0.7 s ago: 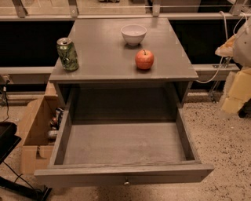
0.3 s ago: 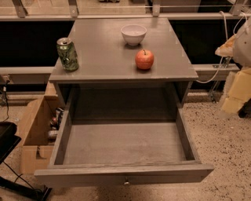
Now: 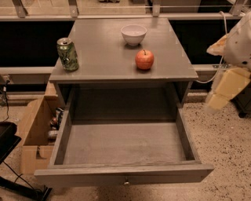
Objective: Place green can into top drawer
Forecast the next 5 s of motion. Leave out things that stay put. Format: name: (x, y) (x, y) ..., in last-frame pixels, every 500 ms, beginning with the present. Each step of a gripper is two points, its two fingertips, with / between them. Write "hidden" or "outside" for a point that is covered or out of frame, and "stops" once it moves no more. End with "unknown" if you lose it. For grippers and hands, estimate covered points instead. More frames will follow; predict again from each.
green soda can: (68, 55) (68, 55) (68, 55) (68, 55) (68, 55) (68, 55) (67, 55) (67, 55) (66, 55) (59, 58) (57, 58)
white robot gripper with yellow fingers: (208, 111)/(207, 51) (165, 92)/(178, 39) (125, 80)/(148, 32) (97, 69)/(127, 24) (93, 64)/(127, 18) (73, 50)/(104, 13) (61, 50)/(89, 19) (54, 58)/(79, 30) (47, 65)/(68, 41) (50, 66)/(63, 54) (50, 66)/(61, 54)

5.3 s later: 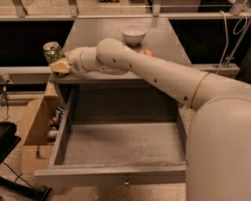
green soda can: (56, 58) (46, 56) (38, 68) (65, 104) (91, 123) (101, 123) (104, 122) (104, 122) (102, 122) (102, 124) (103, 128)
white robot gripper with yellow fingers: (50, 66)/(60, 54) (40, 64)/(52, 51) (32, 79)/(46, 61) (58, 114)/(72, 96) (85, 133)/(98, 117) (96, 132)/(107, 117) (100, 130)/(109, 116) (99, 130)/(109, 116) (98, 130)/(108, 116) (97, 135)/(108, 114) (99, 143)/(109, 110)

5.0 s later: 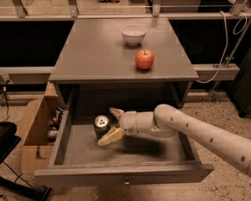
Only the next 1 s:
white robot gripper with yellow fingers: (99, 143)/(109, 110) (109, 153)/(115, 115) (120, 162)/(120, 121)

